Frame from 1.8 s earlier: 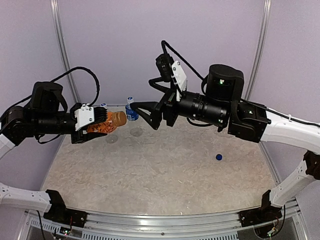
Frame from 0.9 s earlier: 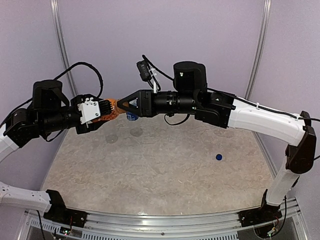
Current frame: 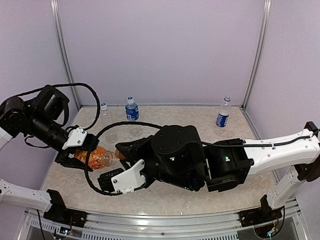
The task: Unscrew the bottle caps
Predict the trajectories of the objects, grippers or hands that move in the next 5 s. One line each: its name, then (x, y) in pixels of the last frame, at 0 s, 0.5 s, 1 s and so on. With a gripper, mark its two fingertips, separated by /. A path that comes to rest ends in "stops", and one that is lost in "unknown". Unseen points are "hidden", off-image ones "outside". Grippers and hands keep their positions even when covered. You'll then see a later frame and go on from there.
orange juice bottle: (94, 157) (96, 141) (94, 126) (94, 126) (91, 126) (90, 128) (90, 125) (112, 119) (184, 114) (190, 127) (190, 129)
orange-brown bottle cap: (121, 154) (175, 99) hidden (192, 157) stops
robot's left gripper: (98, 153)/(92, 170) (98, 136)/(99, 152) (93, 127)/(98, 140) (94, 127)/(99, 140) (95, 127)/(96, 142) (96, 127)/(96, 142) (96, 123)/(96, 138) (95, 117)/(98, 143) (68, 113)/(83, 127) (57, 123)/(74, 127) (61, 123)/(78, 127)
robot's right gripper: (121, 157)/(119, 146) (188, 99)/(195, 94) (194, 152)/(200, 150) (185, 156)/(202, 151) (121, 127)/(133, 106) (95, 107)/(100, 92) (91, 118)/(93, 107) (94, 117)/(96, 110) (185, 103)/(191, 101) (188, 120)/(194, 119) (183, 124)/(198, 120)

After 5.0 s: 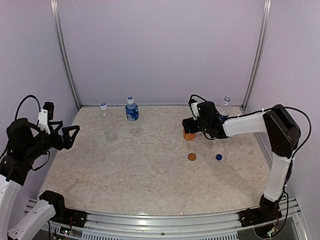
clear unlabeled plastic bottle: (109, 125) (109, 125) (109, 125) (109, 125) (109, 125) (108, 124) (91, 116) (89, 131) (90, 140) (90, 144) (92, 138)
white and blue bottle cap: (103, 106) (103, 106) (103, 106) (103, 106) (103, 106) (103, 106) (87, 96) (89, 104) (93, 116) (93, 121) (97, 114)
robot's left gripper: (62, 123)/(79, 127) (75, 101)/(87, 109) (86, 108)/(98, 112) (93, 109)/(104, 115) (102, 108)/(112, 115) (105, 110)/(111, 114) (90, 103)/(95, 107) (95, 107)/(95, 119) (102, 129)/(99, 144) (100, 127)/(98, 143) (99, 127)/(97, 142)
robot's right gripper: (183, 124)/(198, 119) (174, 102)/(193, 96) (160, 104)/(180, 95) (164, 108)/(184, 99) (165, 106)/(186, 96) (167, 110)/(186, 99) (162, 106)/(182, 95) (117, 102)/(134, 83) (100, 127)/(107, 105) (91, 127)/(94, 113) (89, 123)/(90, 119)

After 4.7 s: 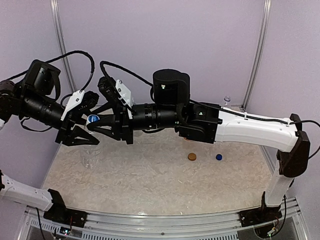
clear unlabeled plastic bottle: (90, 144) (94, 132) (97, 119) (95, 110) (94, 100) (94, 93) (93, 95) (86, 112) (77, 139) (82, 136) (90, 118)
white and blue bottle cap: (93, 121) (100, 109) (107, 96) (111, 91) (118, 94) (123, 99) (123, 102) (114, 116) (103, 140) (109, 137) (118, 117)
robot's left gripper: (101, 127)/(98, 142) (103, 120)/(100, 149) (100, 118)/(103, 143) (101, 120)/(103, 134) (97, 94)/(101, 109) (94, 81)/(97, 94) (94, 81)/(97, 94) (88, 99)/(89, 114) (84, 143)/(80, 159) (87, 138)/(85, 154) (94, 109)/(96, 123)
robot's right gripper: (89, 126)/(91, 116) (90, 123)/(92, 117) (103, 95)/(107, 90) (106, 93)/(112, 88) (129, 94)/(145, 90) (118, 106)/(127, 104) (120, 101)/(123, 101) (109, 115)/(113, 110) (104, 153)/(101, 145) (111, 158)/(102, 128) (123, 106)/(140, 87)

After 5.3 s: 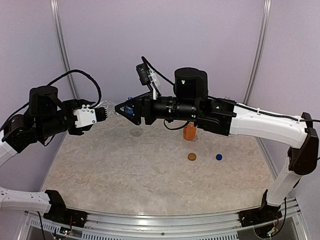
clear unlabeled plastic bottle: (94, 110) (94, 109) (83, 124) (79, 143) (80, 145) (93, 130) (94, 118) (91, 120) (85, 148) (83, 151) (86, 150)
white and blue bottle cap: (122, 109) (122, 109) (109, 123) (105, 145) (106, 149) (120, 128) (121, 116) (118, 119) (112, 153) (110, 157) (129, 134)
robot's left gripper: (94, 103)/(96, 118) (94, 102)/(96, 116) (88, 120)/(88, 135) (84, 145)/(81, 160) (86, 146)/(83, 161) (95, 123)/(96, 138) (95, 110)/(97, 124) (93, 113)/(95, 128) (92, 149)/(88, 163) (91, 150)/(87, 164) (88, 150)/(85, 164)
robot's right gripper: (117, 108)/(127, 103) (120, 107)/(124, 106) (107, 125)/(110, 118) (106, 153)/(103, 144) (111, 154)/(105, 123) (126, 113)/(141, 93) (120, 115)/(129, 112) (117, 119)/(121, 116) (116, 159)/(113, 152) (115, 159)/(111, 155) (127, 151)/(125, 142)

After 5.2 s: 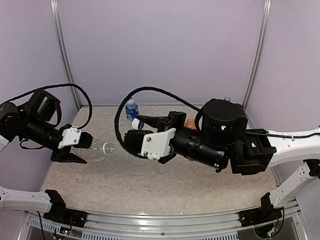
clear unlabeled plastic bottle: (87, 149) (85, 114) (83, 104) (81, 104) (76, 107) (75, 108) (76, 109) (87, 113) (141, 113) (162, 116) (160, 125)
white and blue bottle cap: (138, 124) hidden hidden (169, 158) stops
robot's left gripper: (88, 148)/(85, 162) (83, 114)/(88, 125) (82, 112)/(86, 122) (83, 113)/(87, 123) (84, 117)/(85, 129) (84, 118)/(84, 131) (84, 119)/(84, 132) (82, 110)/(85, 137) (76, 110)/(82, 137) (77, 111)/(85, 137) (77, 111)/(85, 136)
robot's right gripper: (136, 129)/(138, 119) (166, 135)/(170, 133) (167, 158)/(171, 156) (158, 154)/(174, 144) (116, 89)/(125, 60) (81, 97)/(88, 80) (76, 87)/(79, 80) (77, 93)/(79, 88) (138, 90)/(142, 87) (156, 97)/(160, 95) (154, 107)/(158, 105)

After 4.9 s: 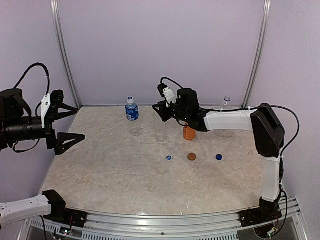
blue-labeled Pocari Sweat bottle: (133, 117) (133, 117) (133, 117) (133, 117) (133, 117) (133, 117) (133, 117) (122, 113) (100, 113) (77, 119) (73, 120)
robot's left gripper: (77, 111)/(85, 136) (78, 111)/(85, 136) (80, 92)/(93, 107) (111, 99)/(124, 104) (119, 99)/(132, 105) (125, 100)/(137, 108) (128, 96)/(136, 102) (127, 100)/(130, 102) (97, 71)/(100, 75) (68, 94)/(68, 101) (68, 93)/(67, 100)
robot's right gripper: (154, 107)/(158, 105) (152, 110)/(162, 105) (148, 96)/(164, 88) (162, 81)/(179, 75) (163, 89)/(182, 84) (165, 87)/(185, 81) (167, 91)/(188, 85) (168, 92)/(188, 85) (144, 102)/(163, 86) (80, 133)/(95, 106) (76, 145)/(84, 122)

